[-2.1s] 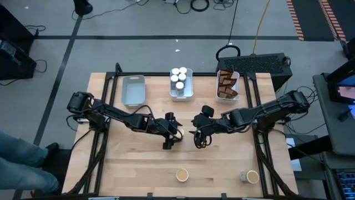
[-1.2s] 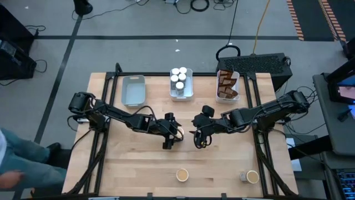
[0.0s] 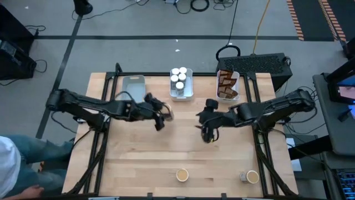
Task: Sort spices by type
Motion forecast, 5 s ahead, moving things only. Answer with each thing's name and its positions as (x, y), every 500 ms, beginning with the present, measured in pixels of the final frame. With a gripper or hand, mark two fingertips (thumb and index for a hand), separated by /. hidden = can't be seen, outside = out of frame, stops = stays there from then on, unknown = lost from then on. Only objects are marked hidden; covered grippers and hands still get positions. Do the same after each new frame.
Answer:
spice jar with tan lid: (168, 113) (148, 93) (140, 85) (139, 83) (138, 81) (140, 81) (139, 81) (139, 81) (139, 81) (138, 81) hidden
robot's left gripper: (168, 105)/(172, 115) (142, 81)/(149, 89) (136, 74)/(142, 83) (134, 76)/(140, 84) (135, 75)/(142, 81) (137, 74)/(144, 81) (137, 75)/(144, 82) (136, 73)/(143, 80) (136, 73)/(143, 81) (134, 72)/(142, 79) (132, 68)/(141, 75)
robot's right gripper: (195, 126)/(196, 116) (204, 107)/(206, 98) (203, 98)/(208, 91) (203, 100)/(208, 92) (210, 96)/(215, 90) (216, 89)/(222, 83) (216, 88)/(222, 82) (216, 89)/(221, 83) (216, 90)/(221, 84) stops

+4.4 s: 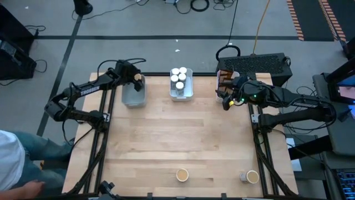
human hand: (39, 181)/(45, 183) (38, 181)/(44, 184) (38, 181)/(44, 184) (37, 182)/(43, 185) (37, 183)/(43, 186) (36, 180)/(41, 183) (34, 159)/(40, 162) (27, 137)/(32, 141) (20, 145)/(25, 148) (28, 162)/(33, 166) (31, 158)/(36, 162)
robot's left gripper: (135, 72)/(142, 80) (133, 70)/(141, 78) (136, 65)/(144, 73) (156, 91)/(158, 103) (160, 114)/(158, 128) (169, 152)/(164, 169) (180, 173)/(173, 189) (187, 167)/(180, 182) (187, 170)/(179, 184) stops
robot's right gripper: (216, 90)/(221, 84) (215, 93)/(219, 86) (213, 92)/(218, 85) (204, 97)/(208, 91) (194, 122)/(197, 116) (196, 149)/(197, 141) (204, 162)/(204, 162) stops

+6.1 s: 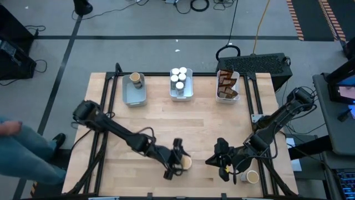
spice jar with tan lid: (185, 162) (169, 124) (146, 93) (134, 83) (133, 84) stops
human hand: (17, 122)/(22, 125) (21, 134)/(26, 138) outside (26, 150)/(30, 155) (38, 95)/(41, 101) outside outside outside (71, 25)/(77, 29) outside outside
robot's left gripper: (191, 159)/(188, 172) (176, 116)/(179, 129) (139, 78)/(148, 83) (124, 78)/(135, 80) (125, 80)/(134, 81) (125, 83)/(134, 84) (123, 79)/(133, 80) (125, 77)/(135, 78) (124, 78)/(135, 79) (124, 74)/(135, 75) (138, 73)/(148, 77)
robot's right gripper: (206, 163)/(206, 163) (204, 160)/(204, 160) (199, 149)/(199, 149) (196, 141)/(196, 141) (196, 141)/(196, 141) (196, 140)/(196, 140) (195, 139)/(195, 139) (195, 139)/(195, 139) (195, 139)/(195, 139) (195, 139)/(195, 139) (197, 152)/(197, 152)

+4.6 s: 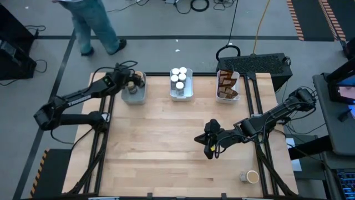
spice jar with tan lid: (250, 177) (250, 177) (250, 177) (250, 177) (250, 177) (250, 177) (250, 177) (248, 176) (241, 172) (232, 161) (218, 139)
robot's left gripper: (126, 73)/(137, 75) (143, 75)/(151, 80) (157, 85)/(164, 95) (164, 87)/(171, 97) (167, 89)/(174, 99) (167, 89)/(174, 99) (167, 89)/(174, 99) (167, 89)/(174, 99) (167, 89)/(174, 99) (169, 85)/(175, 96) (170, 89)/(175, 101)
robot's right gripper: (194, 139)/(194, 139) (201, 155)/(201, 155) (235, 169)/(235, 169) (250, 176)/(254, 170) (250, 182)/(257, 169) (250, 183)/(257, 171) (248, 185)/(256, 173) (249, 184)/(256, 174) (250, 184)/(256, 176) (227, 168)/(232, 162) (209, 135)/(217, 134)

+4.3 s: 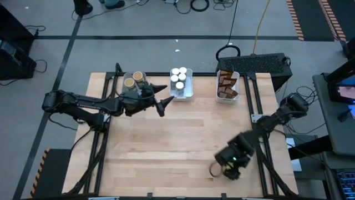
spice jar with tan lid: (237, 169) (224, 148) (210, 126) (209, 124) (207, 122) stops
robot's left gripper: (168, 86)/(175, 97) (170, 89)/(176, 100) (170, 88)/(175, 101) (170, 87)/(176, 100) (170, 87)/(176, 100) (171, 87)/(176, 99) (171, 87)/(176, 100) (186, 106)/(189, 119) (209, 110)/(212, 123) (209, 112)/(210, 124) (210, 116)/(210, 129)
robot's right gripper: (238, 179)/(244, 172) (213, 147)/(220, 144) (207, 128)/(216, 128) (205, 126)/(214, 127) (203, 123)/(212, 124) (201, 124)/(212, 125) (201, 116)/(212, 118) (214, 106)/(222, 105) (228, 111)/(233, 107) (230, 110)/(235, 106) (230, 109)/(235, 105)

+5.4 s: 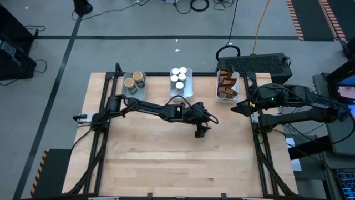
spice jar with tan lid: (206, 124) (206, 124) (205, 124) (194, 114) (179, 101) (165, 88) (155, 87) (145, 87) (138, 87) stops
robot's left gripper: (211, 116)/(211, 129) (209, 117)/(209, 129) (208, 117)/(209, 129) (208, 118)/(209, 128) (199, 100)/(200, 111) (167, 81)/(172, 91) (136, 76)/(145, 82) (134, 79)/(143, 84) (135, 83)/(143, 87) stops

